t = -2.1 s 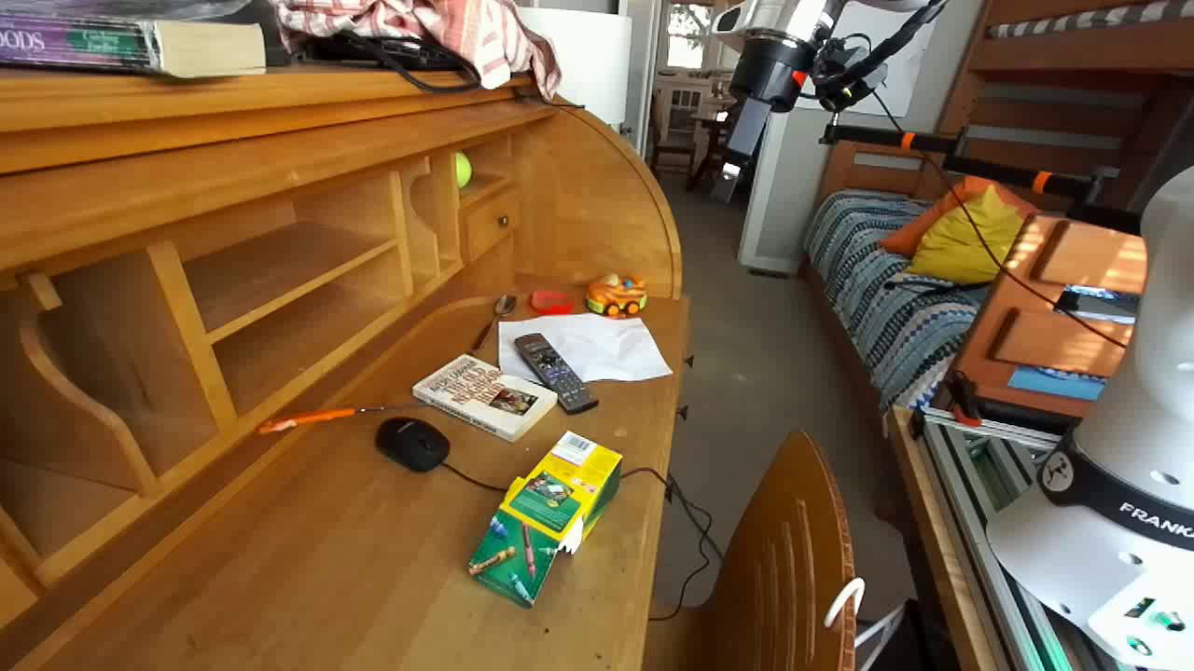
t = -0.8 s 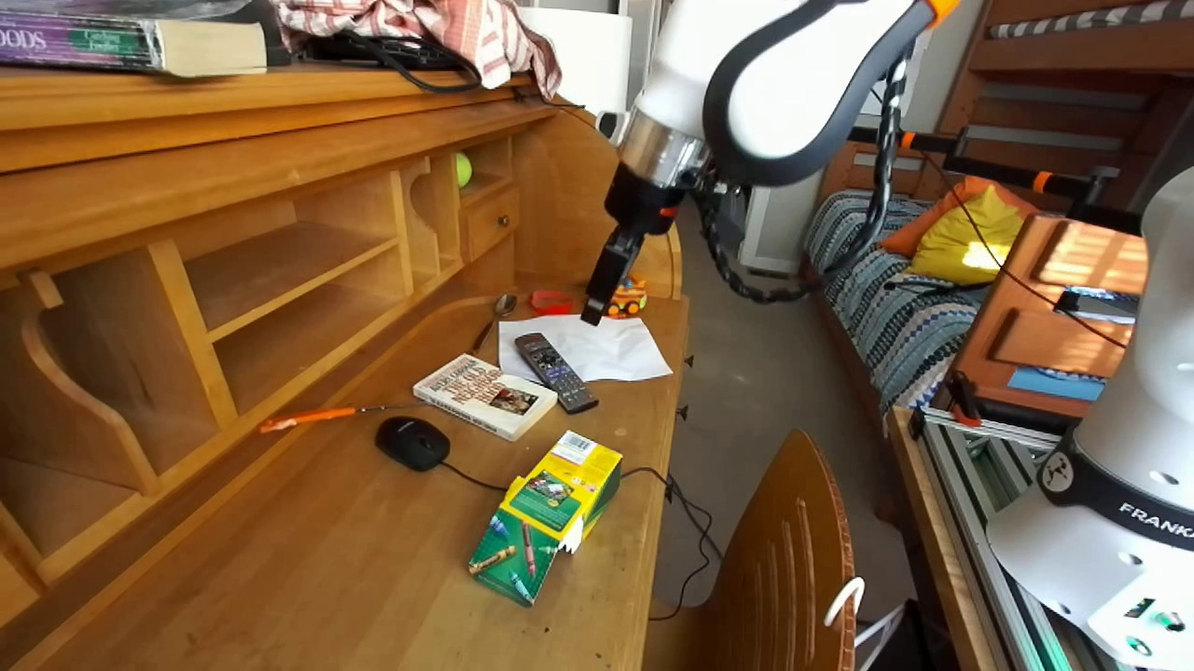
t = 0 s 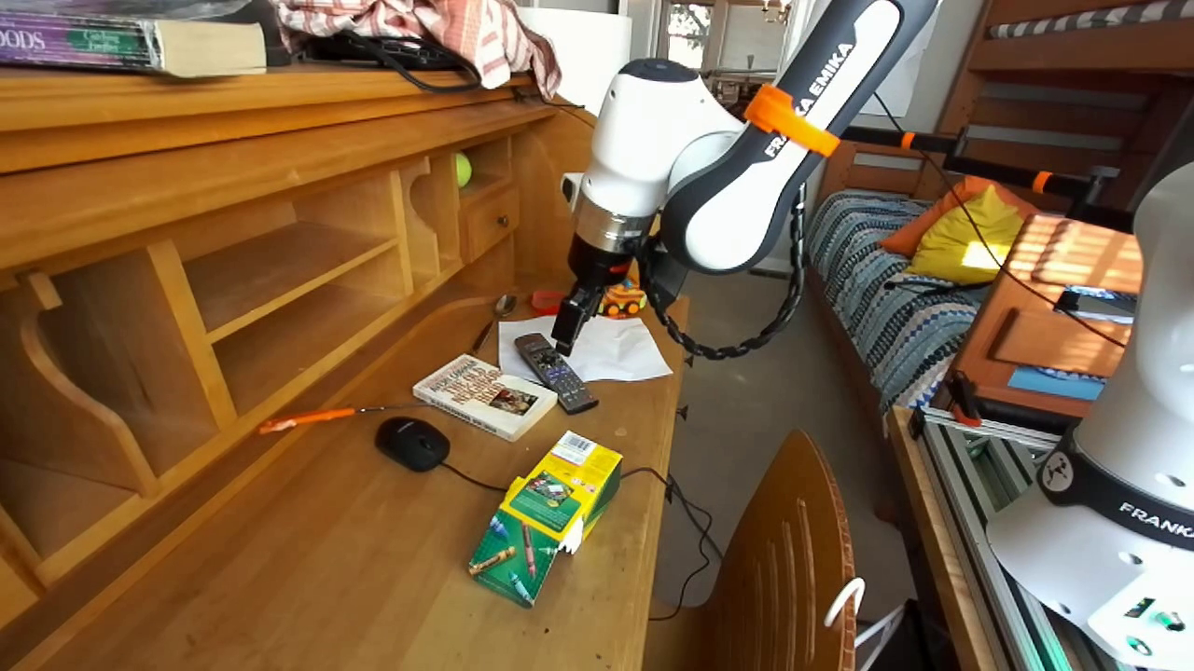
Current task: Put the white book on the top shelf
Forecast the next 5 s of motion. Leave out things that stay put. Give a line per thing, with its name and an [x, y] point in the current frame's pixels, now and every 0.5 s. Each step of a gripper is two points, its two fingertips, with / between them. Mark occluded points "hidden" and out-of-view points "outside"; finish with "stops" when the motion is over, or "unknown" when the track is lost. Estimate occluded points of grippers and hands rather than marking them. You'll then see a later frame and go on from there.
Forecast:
gripper: [587, 314]/[564, 351] [539, 353]/[500, 386] [513, 376]/[470, 411] [494, 392]/[453, 433] [501, 381]/[463, 422] [498, 385]/[469, 418] [482, 386]/[469, 401] [464, 395]/[463, 396] [469, 390]/[469, 390] [490, 389]/[471, 409] [504, 372]/[466, 414]

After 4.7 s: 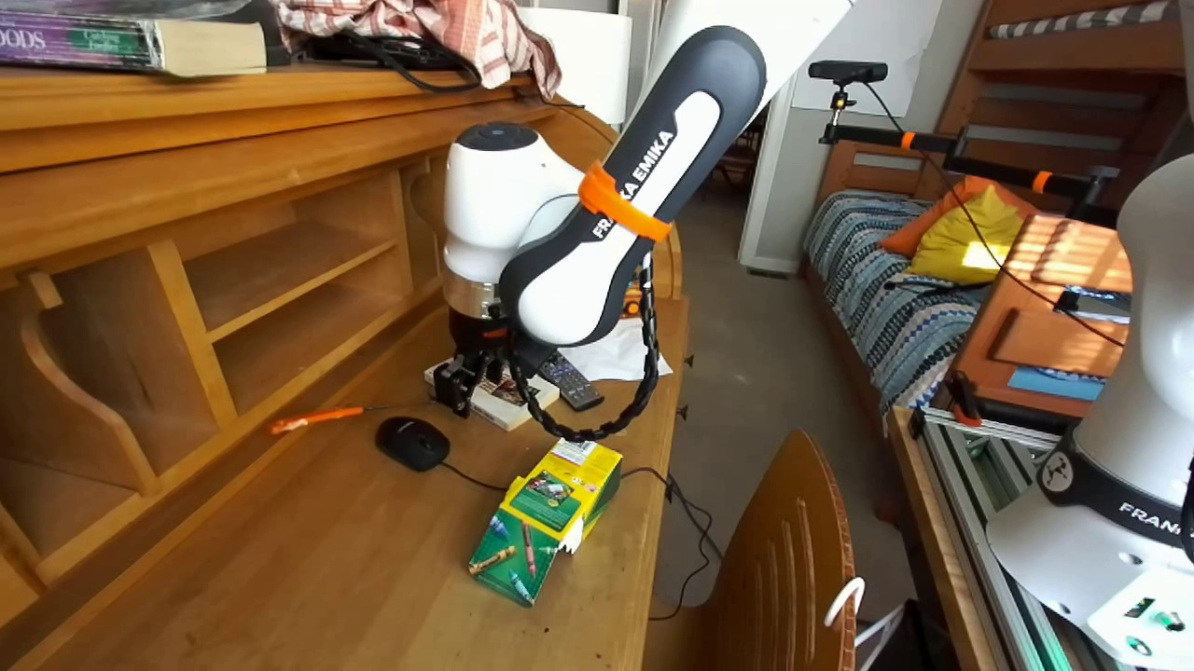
white book: [493, 388] [493, 388] [493, 388] [493, 388] [493, 388] [493, 388] [495, 388] [505, 396] [526, 416] [558, 421] [587, 419]
gripper: [492, 379]/[463, 412] [510, 378]/[471, 419] [494, 382]/[462, 399] [510, 351]/[459, 367] [493, 356]/[443, 372] [494, 351]/[449, 371] [481, 360]/[438, 384] [485, 382]/[443, 409] [504, 419]/[467, 454] [559, 415]/[532, 453] [605, 399]/[584, 442]

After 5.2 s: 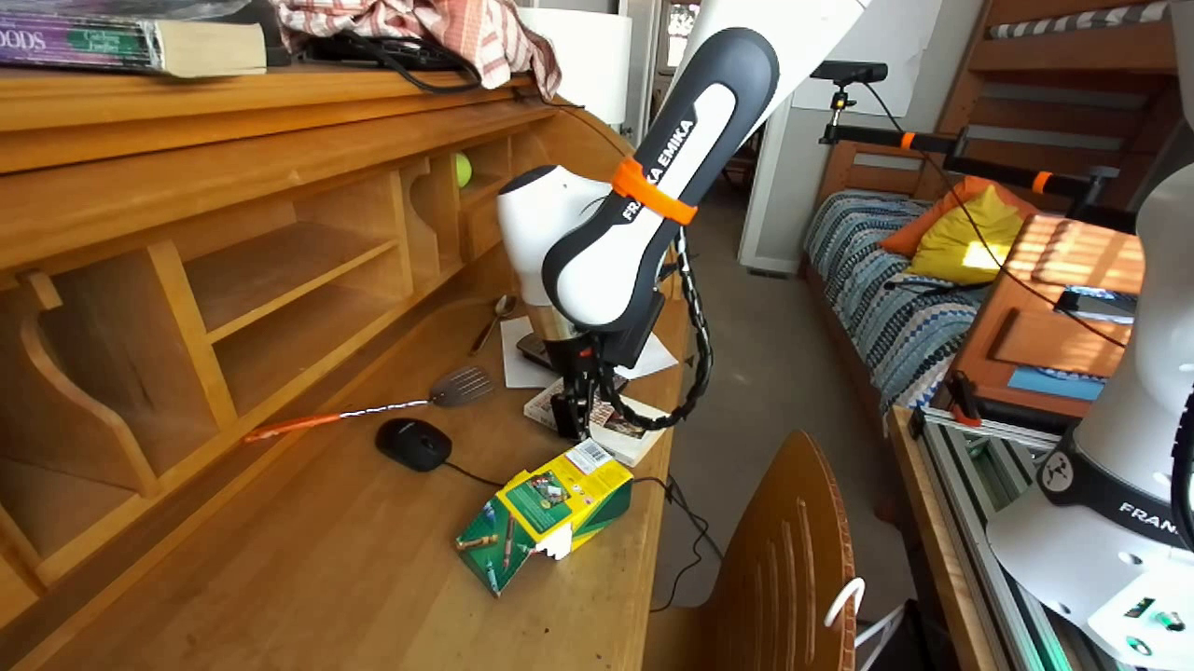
gripper: [609, 401]/[589, 444] [589, 398]/[567, 441] [579, 385]/[554, 425] [581, 366]/[553, 402] [588, 376]/[560, 411] [597, 365]/[582, 391] [590, 366]/[596, 392] [583, 373]/[604, 398] [581, 372]/[603, 397] [565, 381]/[591, 410] [567, 390]/[598, 421]

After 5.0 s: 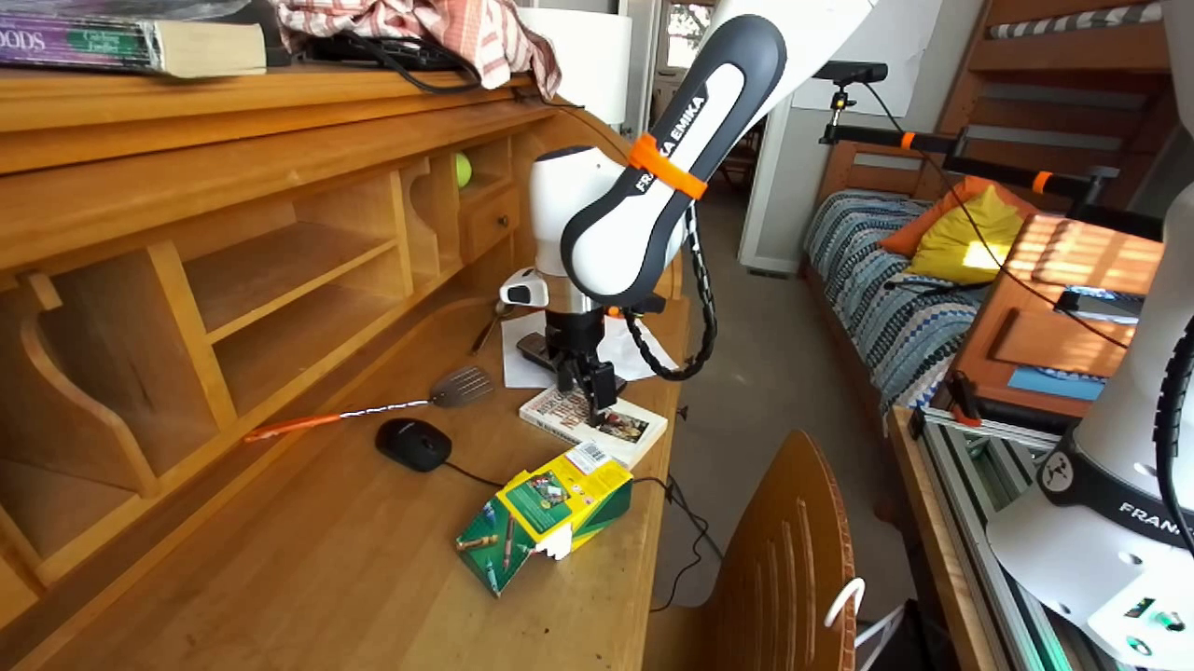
white book: [593, 419] [602, 427] [621, 429] [633, 427] stops
gripper: [567, 390]/[598, 421] [567, 402]/[612, 424] [587, 415]/[637, 428] [599, 418]/[650, 429] [604, 417]/[654, 428] [610, 398]/[660, 407] [627, 345]/[666, 365] [694, 330]/[715, 356] [708, 330]/[723, 356] [737, 333]/[746, 342] [723, 357]/[729, 357]

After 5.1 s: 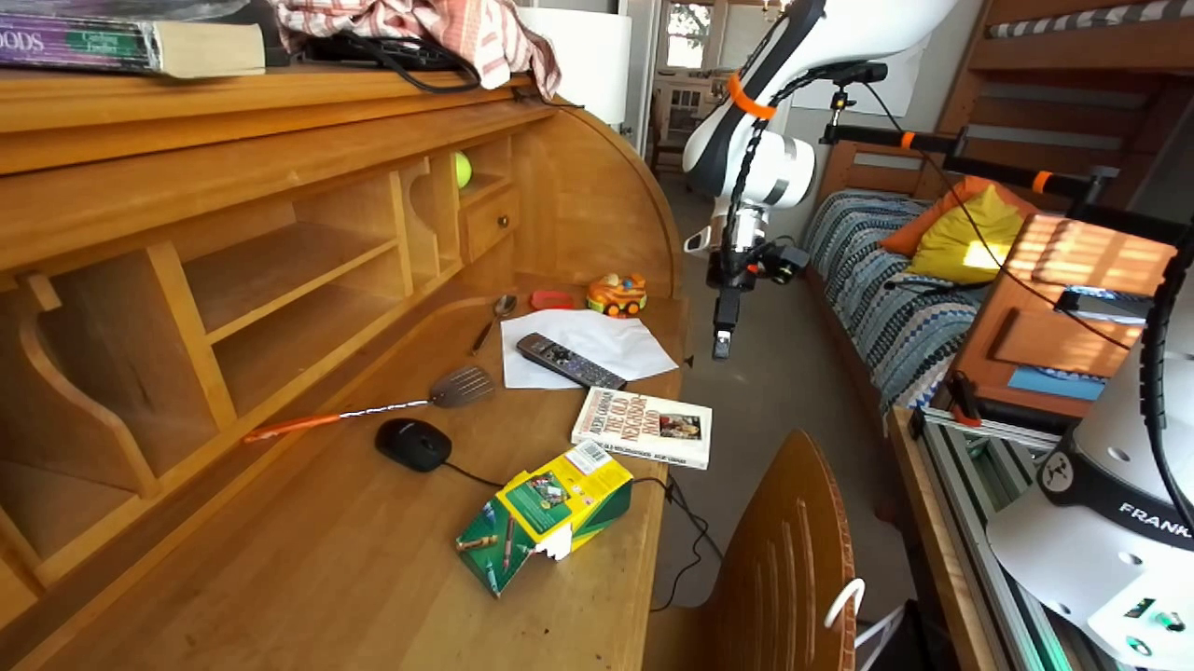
white book: [642, 427] [642, 427] [642, 427] [642, 427] [642, 427] [642, 427] [642, 427] [642, 427] [643, 427] [669, 410] [704, 338]
gripper: [720, 360]/[723, 358] [724, 372]/[724, 365] [727, 385]/[727, 377] [731, 387]/[729, 372] [728, 395]/[729, 372] [712, 419]/[715, 395] [699, 436]/[701, 411] [692, 449]/[693, 423] [686, 452]/[687, 439] [706, 435]/[706, 428] [750, 353]/[753, 346]

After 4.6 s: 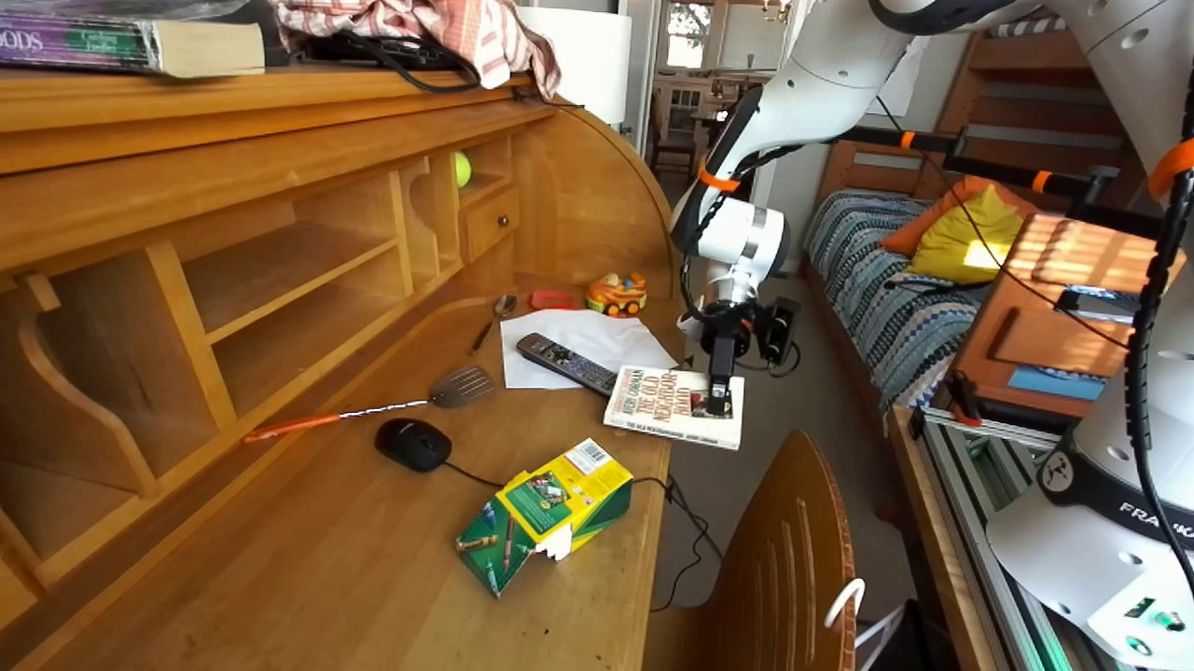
white book: [675, 406] [708, 321] [698, 240] [679, 202] [655, 159] [596, 79] [517, 25] [478, 21] hidden hidden hidden
gripper: [718, 423]/[719, 416] [750, 337]/[753, 329] [744, 260]/[749, 248] [739, 212]/[744, 199] [708, 192]/[715, 177] [659, 115]/[668, 94] [606, 81]/[613, 56] [564, 54]/[566, 24] outside outside outside

